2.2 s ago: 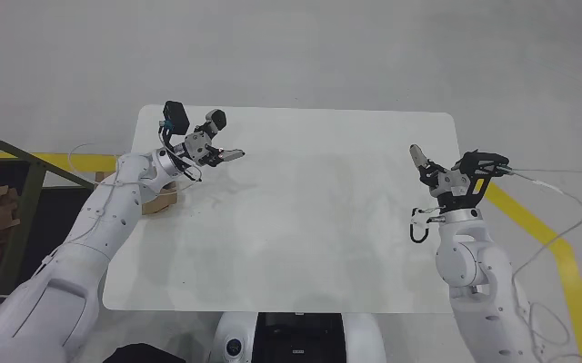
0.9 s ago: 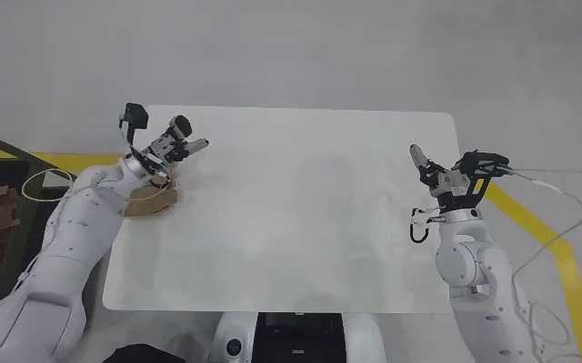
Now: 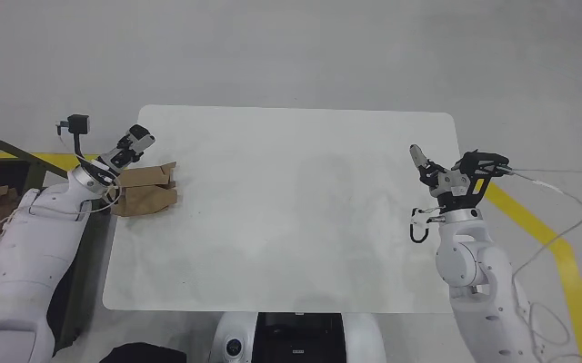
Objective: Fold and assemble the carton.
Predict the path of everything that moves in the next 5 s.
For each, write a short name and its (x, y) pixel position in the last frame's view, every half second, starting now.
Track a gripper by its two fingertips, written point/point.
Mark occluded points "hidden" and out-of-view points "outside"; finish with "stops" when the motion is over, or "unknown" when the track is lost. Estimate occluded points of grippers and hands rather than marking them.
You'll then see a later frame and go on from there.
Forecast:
brown cardboard carton: (140, 189) (140, 189) (140, 189) (140, 189) (140, 189) (141, 189) (142, 188) (142, 183) (149, 169) (178, 154) (226, 151)
robot's left gripper: (148, 131)/(153, 139) (148, 131)/(153, 139) (117, 138)/(120, 135) (69, 152)/(60, 135) (78, 172)/(70, 147) (102, 186)/(96, 159) (109, 188)/(105, 163) (104, 167)/(104, 166) (105, 140)/(105, 140) (138, 108)/(138, 108) (202, 106)/(202, 106)

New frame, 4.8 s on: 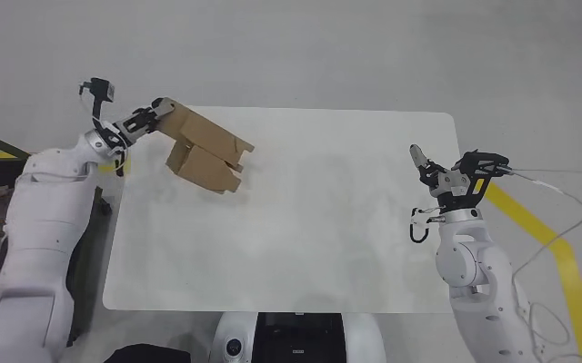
brown cardboard carton: (203, 149) (251, 158) (273, 168) (277, 174) (277, 174) (285, 185) (286, 199) (289, 210) (294, 219) (297, 228) (300, 223)
robot's left gripper: (175, 105)/(175, 105) (233, 110)/(233, 110) (260, 122)/(260, 122) (260, 123)/(260, 123) (260, 123)/(260, 123) (273, 135)/(273, 135) (286, 150)/(286, 150) (289, 153)/(289, 153) (299, 165)/(299, 165) (310, 177)/(310, 176) (311, 180)/(311, 180)
robot's right gripper: (409, 147)/(465, 149) (409, 147)/(465, 149) (409, 147)/(465, 149) (409, 147)/(465, 149) (409, 147)/(465, 149) (372, 168)/(417, 159) (330, 215)/(346, 194) (330, 220)/(337, 199) (322, 224)/(327, 203) (318, 237)/(316, 215) (309, 230)/(308, 224)

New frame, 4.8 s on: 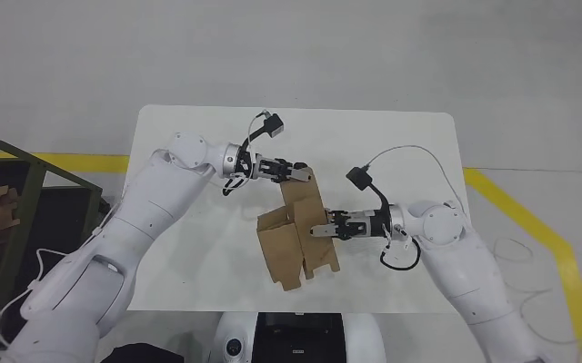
brown cardboard carton: (297, 231) (305, 213) (312, 195) (324, 176) (344, 162) (352, 159) (354, 158) (357, 156) (355, 157) stops
robot's left gripper: (311, 178)/(311, 178) (313, 181)/(313, 181) (307, 165)/(307, 166) (284, 147)/(281, 149) (289, 151)/(290, 152) (290, 151)/(291, 152) (300, 157)/(305, 154) (307, 159)/(305, 151) (308, 159)/(300, 149) (308, 153)/(298, 141) (308, 153)/(303, 139)
robot's right gripper: (313, 233)/(312, 220) (303, 229)/(303, 227) (308, 219)/(308, 219) (332, 174)/(332, 174) (359, 159)/(359, 159) (360, 158)/(359, 158) (364, 156)/(364, 156) (361, 159)/(361, 159) (358, 159)/(358, 159) (352, 162)/(352, 162) (351, 162)/(351, 162)

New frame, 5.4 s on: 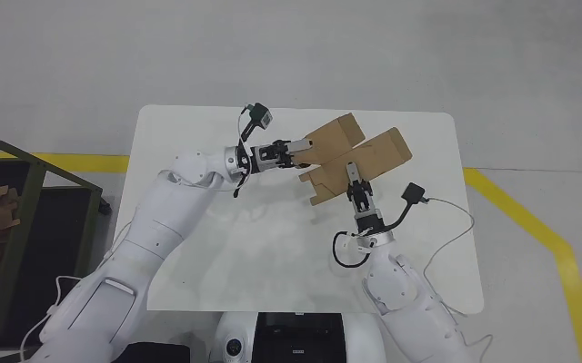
brown cardboard carton: (350, 158) (349, 158) (349, 158) (349, 158) (339, 154) (310, 169) (299, 203) (299, 212) (301, 217) (303, 223) (312, 222)
robot's left gripper: (311, 156)/(310, 144) (312, 159)/(315, 148) (316, 155)/(316, 152) (315, 153)/(315, 152) (314, 150)/(314, 150) (296, 160)/(296, 160) (291, 200)/(291, 200) (293, 207)/(293, 207) (297, 211)/(297, 211) (299, 219)/(299, 219) (297, 218)/(297, 218)
robot's right gripper: (350, 162)/(350, 162) (348, 163)/(348, 163) (348, 163)/(348, 163) (348, 163)/(348, 163) (356, 158)/(360, 163) (371, 159)/(366, 169) (347, 208)/(335, 201) (351, 214)/(331, 206) (342, 215)/(324, 211) (341, 212)/(316, 211) (359, 200)/(323, 205)

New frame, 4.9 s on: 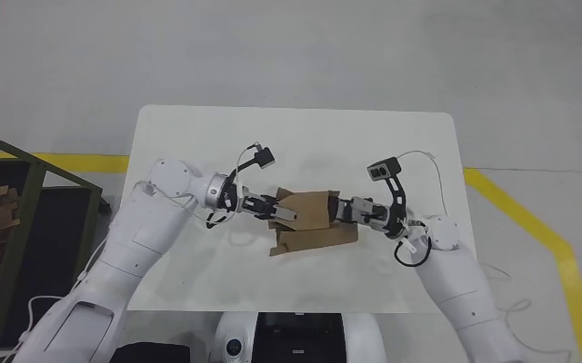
brown cardboard carton: (311, 222) (316, 221) (315, 219) (314, 220) (314, 221) (316, 219) (314, 219) (311, 228) (314, 224) (313, 228) (298, 242)
robot's left gripper: (297, 218)/(297, 218) (296, 217)/(296, 217) (297, 218)/(297, 218) (297, 219)/(297, 219) (296, 220)/(296, 220) (289, 214)/(288, 220) (293, 217)/(282, 226) (301, 219)/(298, 232) (297, 211)/(289, 225) (286, 205)/(278, 214) (286, 202)/(281, 211)
robot's right gripper: (356, 201)/(321, 206) (353, 209)/(317, 212) (340, 214)/(313, 212) (317, 213)/(312, 212) (313, 212)/(313, 212) (314, 209)/(314, 209) (310, 209)/(310, 209) (303, 219)/(303, 219) (310, 214)/(310, 214) (312, 219)/(311, 219) (295, 235)/(295, 235)

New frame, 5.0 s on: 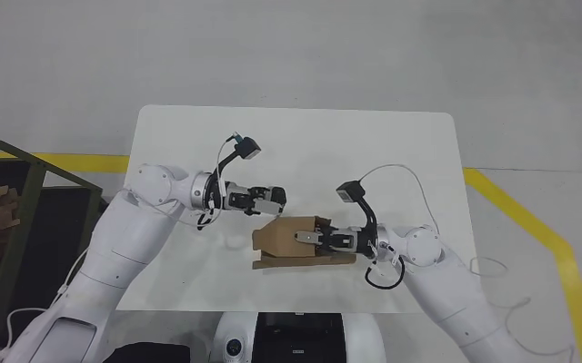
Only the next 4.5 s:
brown cardboard carton: (298, 242) (296, 241) (317, 211) (317, 209) (324, 199) (328, 192) (327, 189) stops
robot's left gripper: (286, 202)/(281, 211) (288, 203)/(282, 214) (279, 189)/(260, 200) (287, 197)/(271, 208) (291, 200)/(277, 211) (298, 212)/(284, 227) (306, 219)/(295, 232) (306, 215)/(294, 227) (301, 213)/(288, 226) (301, 212)/(288, 225)
robot's right gripper: (295, 235)/(295, 235) (294, 232)/(293, 232) (317, 201)/(317, 201) (318, 197)/(318, 197) (324, 191)/(323, 191) (332, 179)/(331, 179) (329, 181)/(329, 181) (324, 187)/(324, 187) (321, 190)/(321, 190) (318, 191)/(318, 191)

